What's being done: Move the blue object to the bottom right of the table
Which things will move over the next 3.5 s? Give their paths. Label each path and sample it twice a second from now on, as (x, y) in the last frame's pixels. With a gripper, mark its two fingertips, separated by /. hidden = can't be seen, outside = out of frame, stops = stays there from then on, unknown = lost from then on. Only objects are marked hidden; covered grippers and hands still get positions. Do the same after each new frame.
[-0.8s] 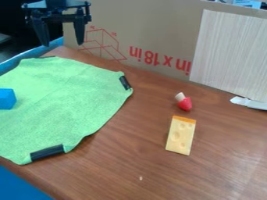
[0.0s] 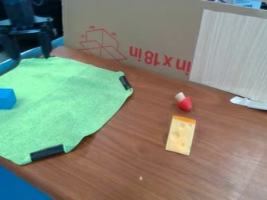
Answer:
blue cube: (6, 99) (6, 99) (6, 99) (6, 99) (6, 99) (12, 100) (36, 102) (60, 105)
robot gripper: (17, 61)/(47, 58) (11, 73)/(34, 71) (5, 85)/(22, 83) (0, 94)/(12, 94) (0, 104)/(13, 104) (4, 105)/(19, 106) (25, 106)/(45, 110) (46, 108)/(72, 115)

